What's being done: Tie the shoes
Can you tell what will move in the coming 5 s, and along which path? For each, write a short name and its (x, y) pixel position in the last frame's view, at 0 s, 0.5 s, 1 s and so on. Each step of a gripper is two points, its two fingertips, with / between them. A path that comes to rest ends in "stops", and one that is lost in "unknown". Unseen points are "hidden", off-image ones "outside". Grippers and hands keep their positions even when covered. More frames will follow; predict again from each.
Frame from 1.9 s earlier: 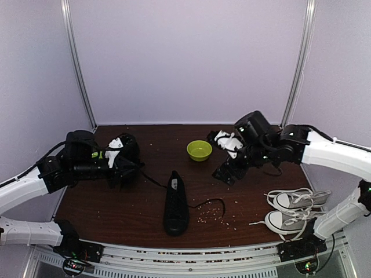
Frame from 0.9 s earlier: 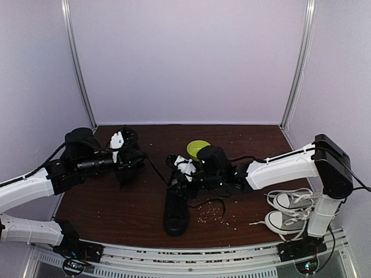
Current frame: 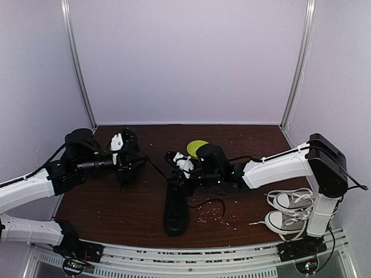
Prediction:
left gripper: (149, 157)/(148, 159) (163, 215)/(161, 218) (156, 179)/(154, 181) (168, 180)/(166, 184) (173, 180)/(171, 185) (169, 178)/(167, 182) (168, 176)/(165, 180) (172, 174)/(168, 179) (175, 172)/(172, 178) (177, 181)/(174, 187) (165, 181)/(163, 185)
right gripper: (167, 180)/(173, 185) (168, 177)/(172, 180) (170, 179)/(173, 182) (171, 180)/(174, 183) (172, 181)/(174, 184) (175, 184)/(178, 187) (175, 185)/(181, 192) (171, 183)/(179, 193) (170, 183)/(178, 194) (173, 188)/(179, 195) (167, 189)/(172, 192)

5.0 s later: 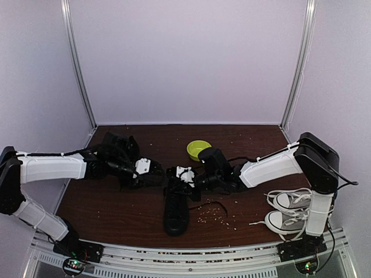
black shoelace: (185, 196) (185, 197) (185, 197) (185, 197) (185, 197) (185, 196) (183, 188) (171, 180) (168, 184) (168, 188) (168, 188)
left gripper: (164, 181)/(162, 185) (172, 182)/(168, 189) (178, 181)/(175, 185) (171, 179)/(168, 182) (171, 175)/(169, 178) (174, 173)/(172, 176) stops
right gripper: (167, 189)/(172, 192) (168, 188)/(172, 192) (168, 188)/(172, 192) (183, 184)/(194, 189) (207, 198)/(218, 206) (215, 202)/(225, 211) (206, 173)/(211, 178) (160, 160)/(164, 165) (158, 152)/(162, 156) (180, 183)/(184, 187) (172, 182)/(175, 187)

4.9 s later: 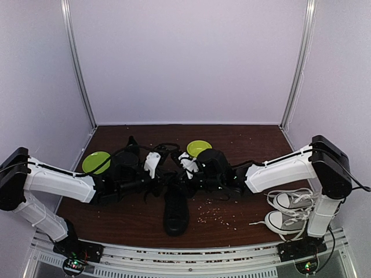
black shoelace: (168, 188) (168, 189) (168, 191) (168, 191) (170, 190) (173, 191) (176, 193) (176, 194) (176, 196) stops
left gripper: (176, 173)/(174, 177) (169, 176)/(164, 186) (151, 197)/(142, 204) (146, 198)/(141, 203) (155, 189)/(152, 193) (165, 198)/(162, 202) (178, 204)/(174, 207) (190, 203)/(186, 206) (180, 195)/(177, 197) (170, 187)/(167, 189) (171, 181)/(168, 186)

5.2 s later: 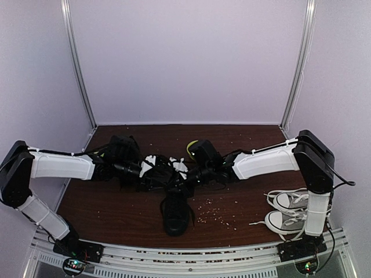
left gripper: (175, 181)/(172, 187) (174, 181)/(170, 187) (172, 182)/(169, 187) (169, 184)/(166, 188) (166, 186)/(164, 189) (166, 188)/(164, 191) (165, 192)/(163, 194) (167, 203)/(162, 210) (178, 199)/(173, 205) (181, 194)/(177, 199) (183, 191)/(179, 196)
right gripper: (167, 187)/(172, 192) (167, 187)/(172, 192) (166, 187)/(172, 192) (171, 189)/(180, 193) (175, 190)/(188, 195) (182, 188)/(193, 197) (179, 189)/(194, 196) (179, 190)/(194, 197) (179, 190)/(194, 197) (180, 189)/(194, 196) (180, 186)/(192, 193)

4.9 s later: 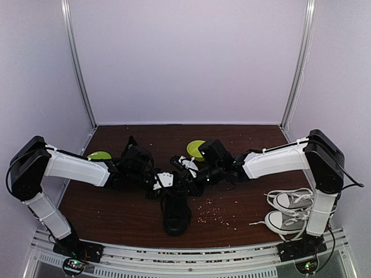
right gripper: (180, 189)/(194, 196) (181, 178)/(187, 183) (181, 181)/(186, 186) (180, 183)/(186, 189) (179, 185)/(185, 192) (178, 188)/(184, 192) (178, 189)/(184, 192) (179, 188)/(184, 191) (181, 187)/(186, 190) stops

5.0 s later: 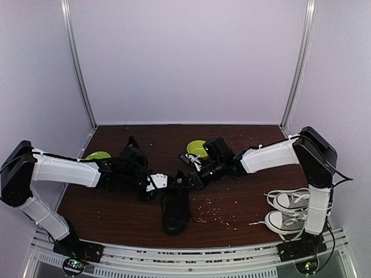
left gripper: (177, 186)/(174, 192) (179, 186)/(175, 192) (182, 186)/(178, 191) (185, 185)/(180, 191) (185, 186)/(180, 191) (184, 187)/(180, 192) (184, 185)/(179, 191) (183, 184)/(178, 190) (184, 185)/(179, 191) stops

